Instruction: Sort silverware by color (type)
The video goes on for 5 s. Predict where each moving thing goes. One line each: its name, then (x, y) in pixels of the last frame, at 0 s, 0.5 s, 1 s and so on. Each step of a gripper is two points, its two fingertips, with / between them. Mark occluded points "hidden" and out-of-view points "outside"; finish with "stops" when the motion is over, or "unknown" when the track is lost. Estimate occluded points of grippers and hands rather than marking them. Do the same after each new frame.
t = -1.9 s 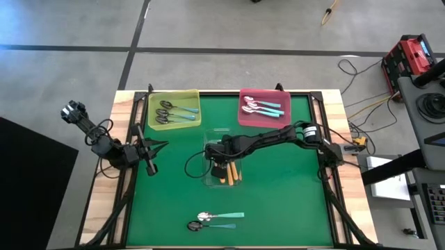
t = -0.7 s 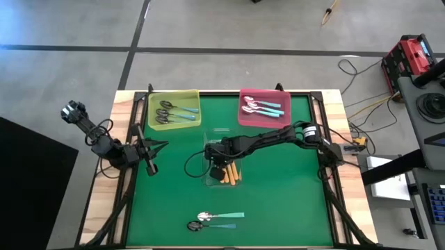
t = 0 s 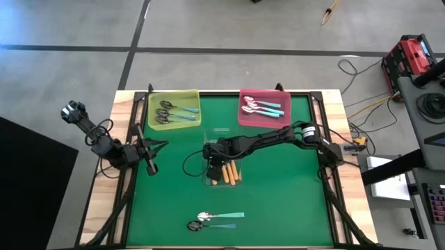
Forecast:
robot's left gripper: (168, 142)/(168, 142) (168, 142)/(168, 142) (168, 142)/(168, 142) (182, 154)/(182, 154) (198, 175)/(198, 175) (204, 200)/(204, 200) (203, 213)/(203, 213) stops
robot's right gripper: (212, 162)/(212, 162) (215, 160)/(215, 160) (212, 151)/(212, 151) (221, 161)/(221, 161) (228, 182)/(228, 182) (221, 207)/(221, 207) (219, 219)/(219, 219) (219, 219)/(219, 219) (216, 218)/(216, 216) stops

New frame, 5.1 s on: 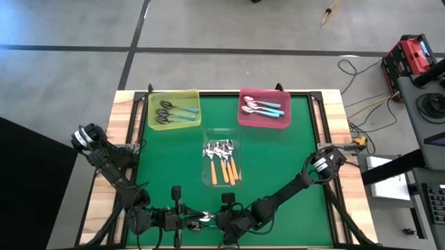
silver spoon with mint handle: (220, 216) (220, 216) (220, 217) (220, 216) (222, 211) (229, 189) (243, 144) (257, 111) (264, 94) (264, 96) (263, 102)
robot's left gripper: (204, 215)/(204, 215) (204, 215)/(204, 215) (204, 215)/(204, 215) (204, 215)/(204, 215) (200, 203)/(200, 203) (192, 195)/(192, 195) (192, 191)/(192, 191) (190, 185)/(190, 185) (181, 176)/(181, 176) (172, 160)/(172, 160) (171, 159)/(171, 159)
robot's right gripper: (214, 219)/(214, 214) (216, 218)/(216, 213) (216, 217)/(215, 214) (216, 215)/(216, 214) (216, 213)/(216, 212) (223, 192)/(223, 190) (236, 145)/(236, 144) (254, 117)/(254, 116) (258, 99)/(259, 98) (258, 96)/(258, 95) (257, 102)/(257, 101)

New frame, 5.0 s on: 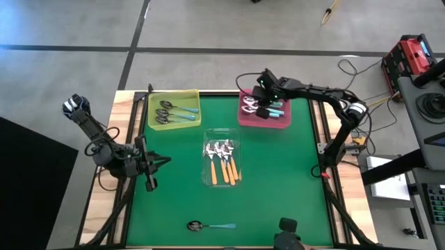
silver spoon with mint handle: (263, 102) (263, 105) (263, 108) (263, 110) (263, 111) stops
robot's right gripper: (257, 102)/(257, 101) (258, 105)/(258, 104) (258, 104)/(258, 103) (257, 106)/(257, 105) (257, 108)/(257, 108) (256, 110)/(257, 109) stops

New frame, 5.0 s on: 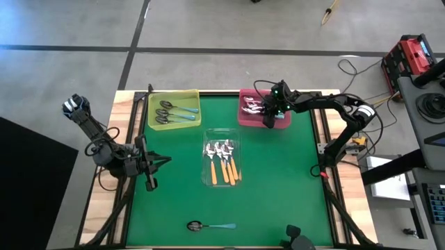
robot's left gripper: (171, 159)/(171, 159) (171, 159)/(171, 159) (176, 166)/(176, 166) (191, 181)/(191, 181) (204, 197)/(204, 197) (207, 219)/(207, 219) (214, 232)/(214, 232) (213, 227)/(213, 232) (216, 221)/(216, 232) (215, 220)/(216, 231) (213, 218)/(213, 226)
robot's right gripper: (259, 112)/(259, 111) (258, 112)/(260, 107) (255, 107)/(257, 104) (249, 132)/(249, 129) (251, 163)/(251, 160) (258, 187)/(257, 184) (261, 207)/(260, 204) (264, 214)/(263, 211) stops

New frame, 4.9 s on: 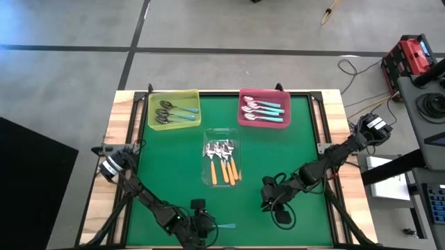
black spoon with blue handle: (211, 226) (211, 223) (208, 222) (201, 216) (189, 187) (179, 159) (173, 137) (169, 117) (168, 104) (170, 103) (175, 103)
robot's left gripper: (213, 219)/(214, 227) (213, 221)/(213, 222) (211, 222)/(211, 222) (204, 220)/(204, 220) (189, 186)/(189, 186) (179, 158)/(179, 158) (176, 137)/(176, 137) (171, 117)/(171, 117) (168, 104)/(168, 104) (167, 103)/(167, 103) (176, 104)/(176, 104)
robot's right gripper: (262, 212)/(261, 209) (261, 209)/(260, 207) (259, 207)/(258, 204) (255, 207)/(254, 204) (249, 199)/(248, 196) (245, 190)/(244, 187) (241, 177)/(240, 174) (237, 164)/(236, 161) (236, 154)/(236, 151) stops

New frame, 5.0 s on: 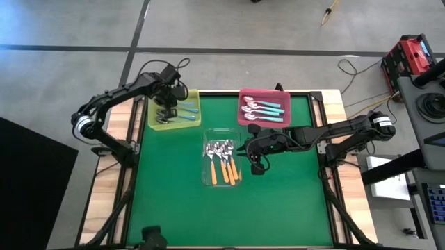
black spoon with blue handle: (175, 103) (175, 103) (175, 104) (175, 107) (176, 109) (176, 112) stops
robot's left gripper: (176, 104)/(176, 104) (176, 104)/(176, 104) (178, 106)/(178, 106) (180, 107)/(180, 107) (178, 108)/(178, 108) (178, 111)/(178, 112) (178, 113)/(178, 113) (178, 112)/(178, 113) (178, 109)/(178, 111) (176, 109)/(177, 111) (173, 108)/(173, 108)
robot's right gripper: (237, 154)/(237, 151) (237, 154)/(237, 151) (237, 154)/(237, 151) (237, 154)/(237, 151) (237, 154)/(237, 151) (237, 154)/(237, 151) (237, 154)/(237, 151) (237, 154)/(237, 151) (237, 154)/(237, 151) (236, 147)/(236, 144) (238, 118)/(239, 116)

